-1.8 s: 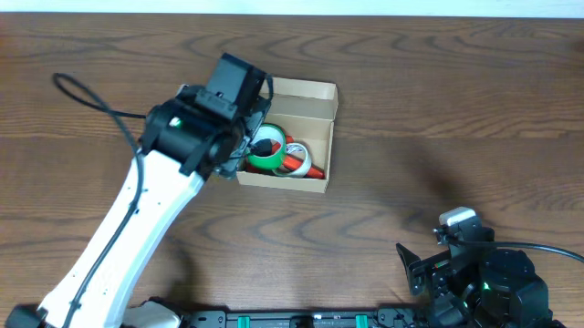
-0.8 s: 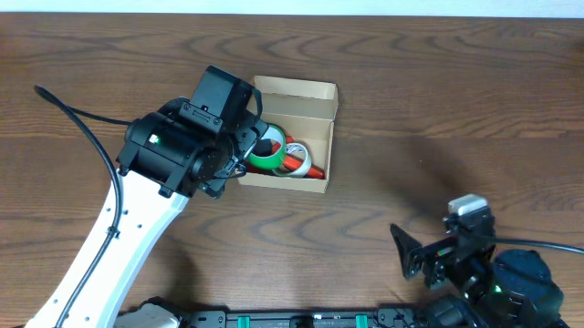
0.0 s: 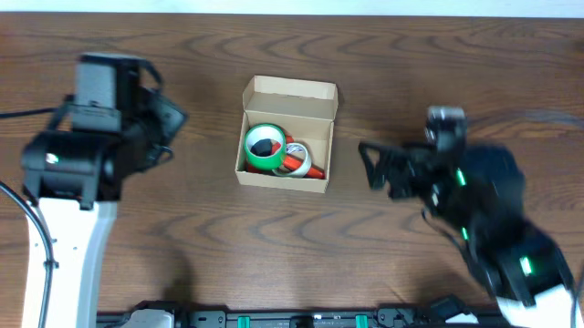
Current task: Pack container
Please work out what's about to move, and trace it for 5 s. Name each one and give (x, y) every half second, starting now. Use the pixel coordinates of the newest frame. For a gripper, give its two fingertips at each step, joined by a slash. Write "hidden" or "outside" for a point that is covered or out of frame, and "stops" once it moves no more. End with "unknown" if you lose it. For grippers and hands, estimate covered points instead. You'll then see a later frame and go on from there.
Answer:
cardboard box with hinged lid: (287, 134) (287, 134) (287, 134) (287, 134) (287, 134) (286, 132) (284, 125) (284, 116) (284, 108) (282, 121) (284, 139)
robot's left gripper: (159, 127)/(171, 110) (166, 107)/(166, 106) (201, 121)/(201, 121) (229, 119)/(229, 118) (242, 119)/(243, 119) (252, 115)/(252, 114) (253, 111)/(253, 110) (252, 103)/(253, 103) (246, 95)/(246, 94) (245, 89)/(245, 89) (235, 96)/(235, 96)
robot's right gripper: (362, 142)/(400, 142) (376, 108)/(376, 108) (366, 124)/(366, 124) (352, 131)/(352, 131) (340, 124)/(340, 124) (327, 115)/(327, 115) (326, 101)/(326, 101) (322, 89)/(322, 89) (318, 85)/(318, 85) (319, 70)/(319, 70) (316, 93)/(316, 93)

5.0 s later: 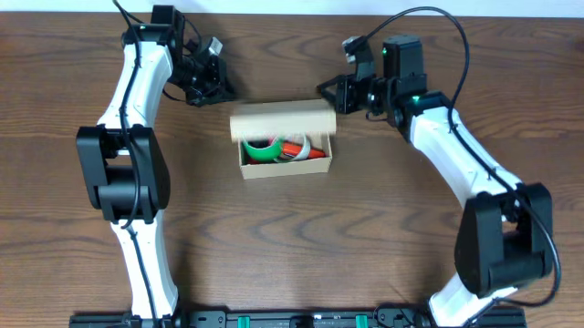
robot's left gripper: (236, 96)/(237, 96) (198, 93)/(199, 93) (175, 94)/(176, 94) (169, 97)/(177, 95) (136, 100)/(186, 84) (125, 129)/(182, 119) (141, 193)/(196, 193) (149, 217)/(201, 218) (149, 216)/(201, 217) (130, 211)/(185, 209) (141, 203)/(193, 210)
robot's right gripper: (318, 90)/(318, 90) (287, 134)/(287, 134) (275, 159)/(275, 159) (269, 155)/(281, 149) (279, 139)/(328, 114) (387, 176)/(446, 151) (406, 225)/(462, 199) (405, 237)/(458, 213) (406, 251)/(457, 227) stops

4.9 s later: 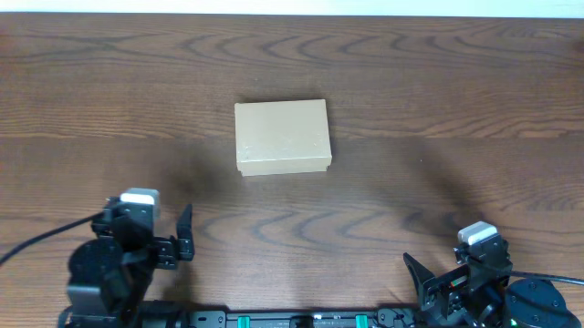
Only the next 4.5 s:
robot's left gripper: (135, 199)/(189, 206) (150, 218)/(197, 223) (150, 225)/(195, 227) (142, 226)/(188, 226) stops
robot's right gripper: (406, 255)/(457, 232) (406, 255)/(457, 232) (406, 255)/(457, 232) (406, 255)/(457, 232) (406, 255)/(457, 232) (410, 215)/(464, 206) (408, 218)/(454, 221) (399, 226)/(442, 226) (393, 228)/(436, 224) (393, 228)/(436, 224)

